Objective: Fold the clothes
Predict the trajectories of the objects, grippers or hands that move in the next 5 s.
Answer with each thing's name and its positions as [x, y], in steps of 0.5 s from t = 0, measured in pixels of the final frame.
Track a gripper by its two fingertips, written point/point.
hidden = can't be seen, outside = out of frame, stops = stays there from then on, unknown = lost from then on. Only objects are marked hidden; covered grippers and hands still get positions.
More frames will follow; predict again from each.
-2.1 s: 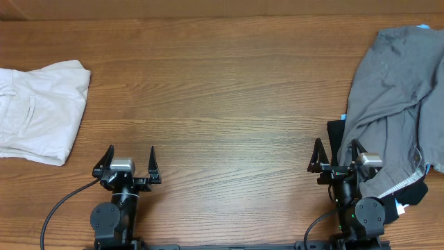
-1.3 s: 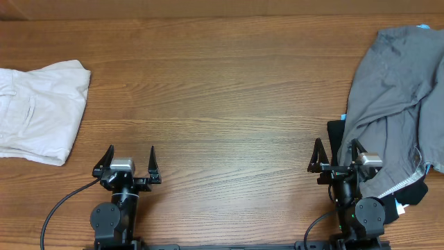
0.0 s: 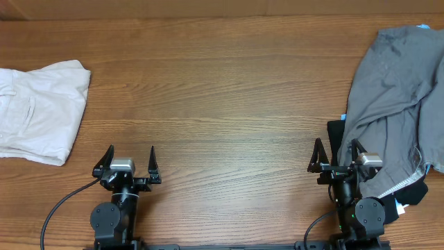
grey shorts: [400, 108] [400, 108] [399, 109] [398, 111] [397, 112] [397, 112] [397, 111] [385, 109] [337, 104] [302, 101] [302, 101]
robot's left gripper: [114, 146]/[152, 147] [114, 146]/[152, 147] [118, 147]/[155, 149] [115, 136]/[153, 136] [124, 137]/[159, 135] [126, 137]/[160, 135] [126, 137]/[160, 135] [126, 137]/[160, 135] [126, 137]/[160, 135] [130, 136]/[164, 134] [165, 141]/[194, 140]
robot's right gripper: [317, 139]/[352, 140] [317, 139]/[352, 140] [318, 141]/[354, 143] [328, 121]/[367, 127] [342, 112]/[373, 127] [344, 115]/[365, 127] [344, 119]/[354, 125] [356, 82]/[356, 82] [244, 84]/[244, 84] [230, 82]/[257, 78] [315, 95]/[346, 108]

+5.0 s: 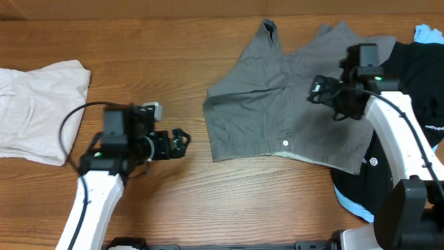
grey shorts: [302, 101] [302, 101] [276, 104] [252, 105] [233, 101] [219, 99] [215, 99] [215, 99] [204, 109] [189, 123] [187, 124]
robot's left gripper: [162, 141]/[191, 139] [204, 153]/[226, 144] [222, 153]/[222, 153] [138, 107]/[138, 107] [104, 103]/[134, 88] [191, 167]/[220, 158] [198, 182]/[224, 173] [200, 183]/[211, 180] [178, 183]/[178, 183] [120, 189]/[120, 189] [120, 189]/[120, 189]
robot's right gripper: [312, 95]/[343, 107] [319, 100]/[350, 115] [319, 101]/[350, 115] [315, 103]/[345, 116] [313, 105]/[344, 118] [314, 106]/[345, 119] [314, 107]/[345, 120] [314, 108]/[345, 121] [314, 108]/[346, 120] [293, 117]/[320, 124] [278, 127]/[292, 129]

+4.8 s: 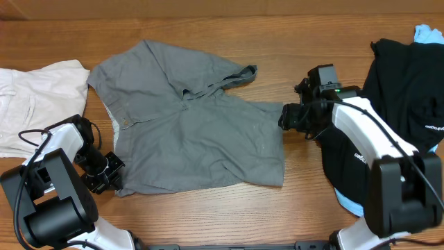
robot's right gripper: [279, 125]/[298, 127] [277, 130]/[289, 132] [279, 128]/[279, 128] [287, 109]/[287, 109] [287, 83]/[300, 83] [214, 95]/[231, 77] [183, 100]/[199, 78] [182, 100]/[192, 85] [181, 95]/[188, 86] [189, 91]/[189, 91] outside

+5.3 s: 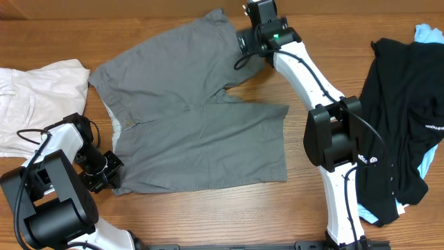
robot's left gripper: [117, 187]/[117, 187] [117, 187]/[117, 187] [112, 180]/[112, 180] [96, 165]/[112, 152] [93, 159]/[115, 142] [93, 175]/[123, 150] [95, 178]/[124, 153] [94, 175]/[123, 149] [94, 173]/[122, 147] stops
robot's right gripper: [248, 39]/[278, 31] [254, 63]/[273, 67] [265, 76]/[266, 76] [275, 75]/[301, 83] [315, 54]/[348, 68] [339, 90]/[376, 109] [278, 163]/[304, 178] [245, 183]/[269, 207] [249, 175]/[267, 202] [252, 189]/[267, 215] [251, 199]/[260, 215]

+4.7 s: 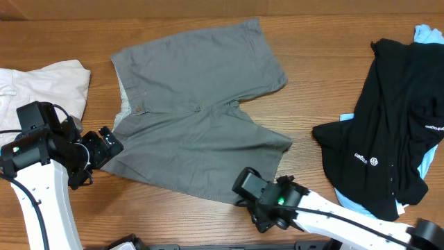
grey shorts: [200, 115] [200, 115] [200, 113] [201, 111] [201, 110] [202, 109] [205, 107] [207, 104] [203, 98] [200, 92] [198, 91]
robot's left gripper: [93, 171]/[122, 146] [93, 171]/[122, 146] [92, 169]/[120, 144] [103, 185]/[123, 162] [112, 178]/[118, 171] [120, 185]/[120, 185] [118, 181]/[118, 181] [104, 138]/[104, 138] [100, 111]/[100, 111] [108, 100]/[109, 99] [103, 101]/[106, 97]
robot's right gripper: [245, 193]/[259, 217] [254, 202]/[258, 209] [262, 198]/[262, 198] [270, 188]/[270, 188] [270, 188]/[270, 188] [287, 189]/[287, 189] [311, 146]/[311, 147] [281, 67]/[281, 67] [262, 36]/[262, 36] [263, 34]/[263, 34] [256, 31]/[258, 31]

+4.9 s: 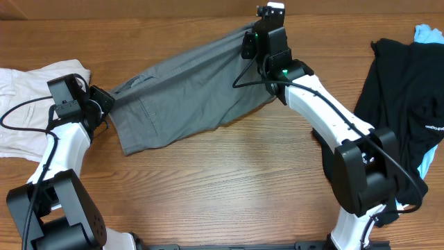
grey shorts: [198, 91] [196, 92] [194, 93] [194, 93] [194, 93] [203, 101] [207, 104] [209, 103] [210, 102] [214, 110] [196, 113]
robot's left gripper: [105, 100]/[106, 98] [97, 99]/[100, 95] [100, 102]/[116, 78] [108, 100]/[131, 82] [105, 109]/[130, 93] [105, 110]/[128, 92] [113, 105]/[138, 89] [120, 128]/[144, 110] [133, 115]/[140, 110] [138, 128]/[138, 128] [120, 98]/[120, 98]
robot's right gripper: [257, 31]/[257, 31] [246, 20]/[279, 25] [275, 64]/[304, 72] [262, 86]/[285, 95] [271, 89]/[273, 89] [290, 119]/[291, 119] [292, 116]/[295, 118] [289, 88]/[311, 100] [289, 90]/[311, 101] [293, 88]/[305, 92] [251, 87]/[251, 87]

